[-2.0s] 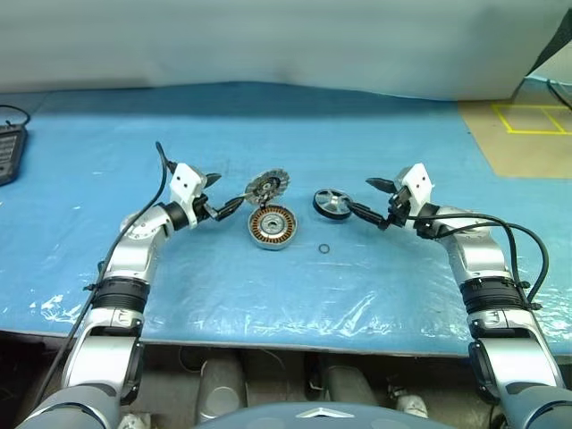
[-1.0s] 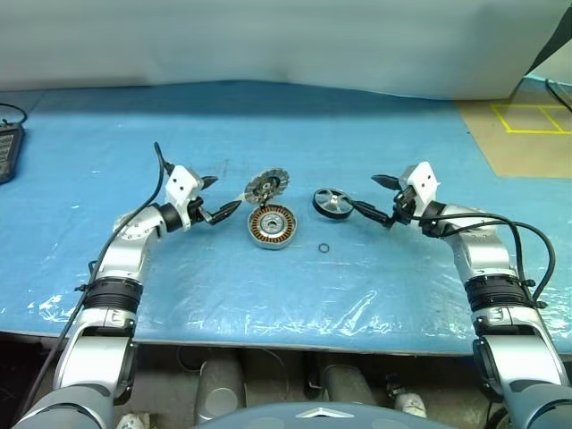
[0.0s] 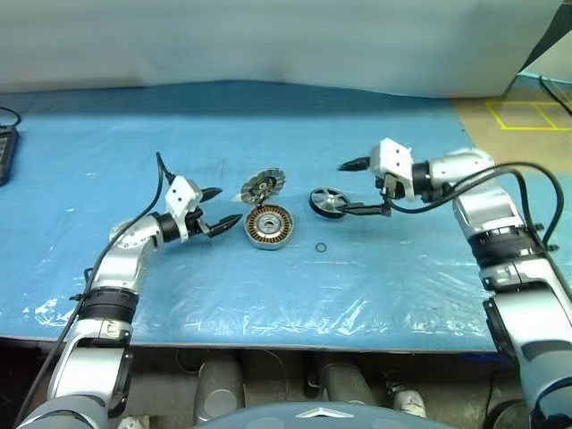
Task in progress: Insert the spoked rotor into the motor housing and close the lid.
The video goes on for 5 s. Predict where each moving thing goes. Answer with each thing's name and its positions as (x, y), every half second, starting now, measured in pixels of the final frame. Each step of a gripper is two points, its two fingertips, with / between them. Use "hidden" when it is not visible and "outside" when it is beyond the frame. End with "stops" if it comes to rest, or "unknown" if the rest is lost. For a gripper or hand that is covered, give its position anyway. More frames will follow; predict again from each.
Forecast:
motor housing with copper coils: (269, 227) (269, 227) (269, 227) (269, 227) (267, 229) (262, 234) (249, 246) (247, 249) (249, 249) stops
round metal motor lid: (264, 186) (264, 186) (264, 186) (264, 186) (263, 187) (261, 191) (254, 200) (245, 210) (248, 209) (252, 208) (254, 207)
left gripper: (223, 189)/(243, 214) (223, 193)/(244, 218) (223, 194)/(244, 218) (221, 195)/(243, 219) (218, 195)/(241, 219) (214, 195)/(237, 219) (208, 204)/(230, 229) (206, 202)/(230, 227) (210, 202)/(232, 227) (213, 202)/(235, 228) (214, 202)/(237, 228)
right gripper: (338, 168)/(336, 208) (293, 200)/(308, 236) (270, 214)/(290, 248) (266, 223)/(285, 252) (264, 225)/(276, 250) (258, 231)/(268, 255) (248, 240)/(256, 265) (231, 220)/(245, 280) (266, 224)/(271, 273) (301, 228)/(297, 267) (321, 232)/(315, 255)

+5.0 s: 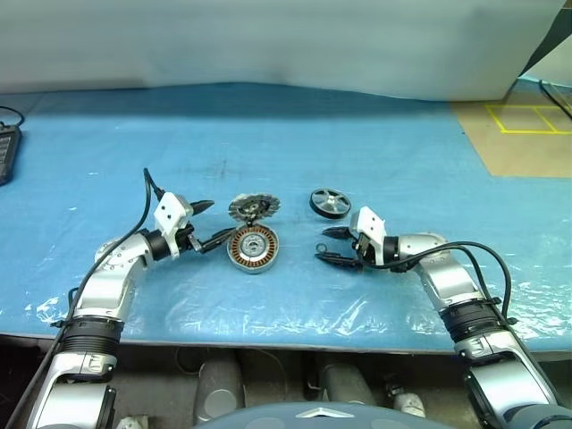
small black ring washer: (321, 248) (321, 247) (303, 227) (260, 235) (252, 242) (254, 244) (256, 242) hidden (256, 242) stops
left gripper: (214, 202)/(237, 228) (214, 203)/(235, 229) (214, 209)/(233, 237) (215, 218)/(231, 250) (216, 222)/(231, 256) (217, 223)/(232, 257) (216, 222)/(232, 255) stops
right gripper: (321, 232)/(315, 255) (317, 240)/(316, 249) (299, 221)/(298, 231) (256, 229)/(257, 240) (248, 236)/(248, 247) (247, 234)/(249, 252) (244, 226)/(247, 259) (245, 233)/(247, 246) (249, 236)/(251, 242) (251, 235)/(253, 241) (256, 238)/(257, 243)

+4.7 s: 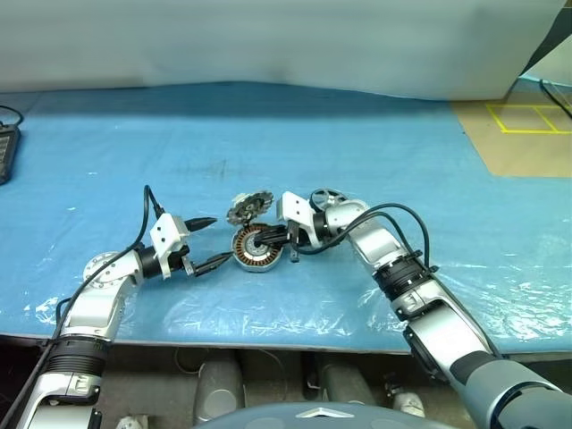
motor housing with copper coils: (257, 248) (261, 248) (264, 249) (268, 250) (268, 250) (267, 250) (268, 252) (268, 253) (268, 256) (275, 259) (275, 262)
round metal motor lid: (249, 207) (250, 209) (251, 211) (250, 214) (249, 214) (248, 214) (249, 216) (250, 218) (251, 221) (254, 228) (252, 233)
small black ring washer: (257, 243) (261, 244) (265, 245) (269, 247) (268, 247) (267, 247) (268, 248) (269, 250) (269, 252) (275, 256) (276, 258)
right gripper: (254, 237)/(255, 242) (258, 238)/(259, 244) (262, 240)/(264, 245) (266, 240)/(267, 246) (265, 240)/(266, 246) (265, 240)/(265, 246) (265, 243)/(266, 248) (266, 245)/(267, 250) (266, 247)/(267, 252) (273, 250)/(274, 255) (274, 252)/(276, 257)

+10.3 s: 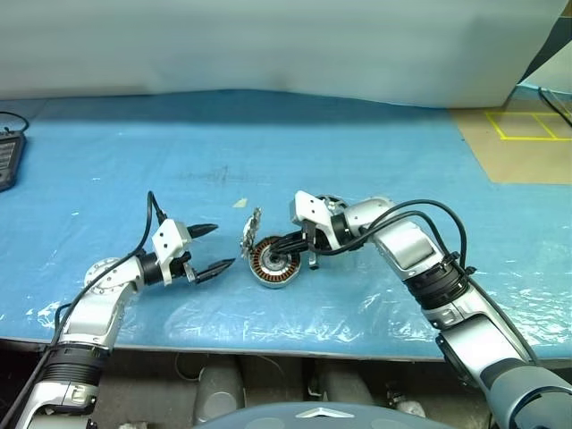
spoked rotor: (331, 209) (331, 209) (331, 209) (331, 209) (331, 211) (329, 212) (317, 216) (298, 230) (287, 241) (279, 245) (278, 247)
left gripper: (218, 226)/(235, 258) (219, 225)/(236, 257) (218, 227)/(235, 259) (219, 225)/(237, 256) (218, 226)/(236, 257) (218, 226)/(235, 257) (219, 228)/(236, 261) (225, 246)/(238, 283) (240, 263)/(249, 305) (248, 266)/(258, 308) (248, 263)/(259, 304)
right gripper: (270, 247)/(272, 251) (290, 227)/(290, 231) (349, 175)/(343, 189) (348, 193)/(343, 206) (340, 207)/(340, 217) (338, 214)/(338, 219) (326, 220)/(326, 225) (308, 233)/(309, 238) (298, 241)/(298, 247) (290, 244)/(290, 250) (289, 246)/(290, 251)

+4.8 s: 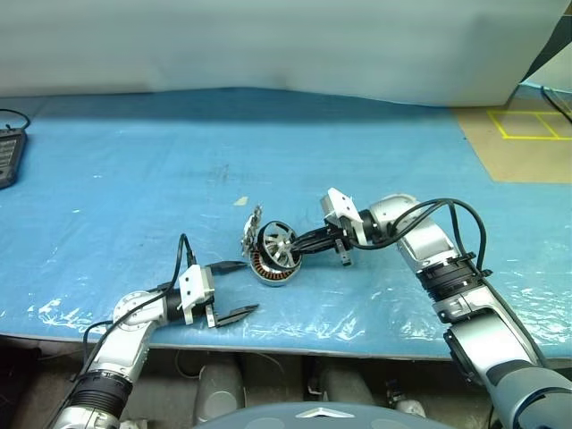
spoked rotor: (279, 246) (277, 249) (276, 249) (276, 249) (278, 248) (277, 250) (275, 253) (274, 257) stops
left gripper: (248, 264)/(259, 305) (247, 262)/(258, 302) (245, 260)/(258, 300) (244, 258)/(257, 298) (243, 257)/(256, 296) (242, 256)/(256, 296) (242, 256)/(256, 296) (242, 256)/(256, 296) (242, 256)/(256, 296) (241, 255)/(255, 294) (239, 254)/(252, 292)
right gripper: (290, 245)/(290, 250) (287, 248)/(288, 253) (287, 248)/(288, 254) (287, 248)/(288, 254) (288, 247)/(289, 252) (288, 246)/(290, 255) (288, 246)/(291, 259) (286, 243)/(289, 256) (278, 244)/(280, 251) (281, 235)/(282, 239) (289, 201)/(290, 212)

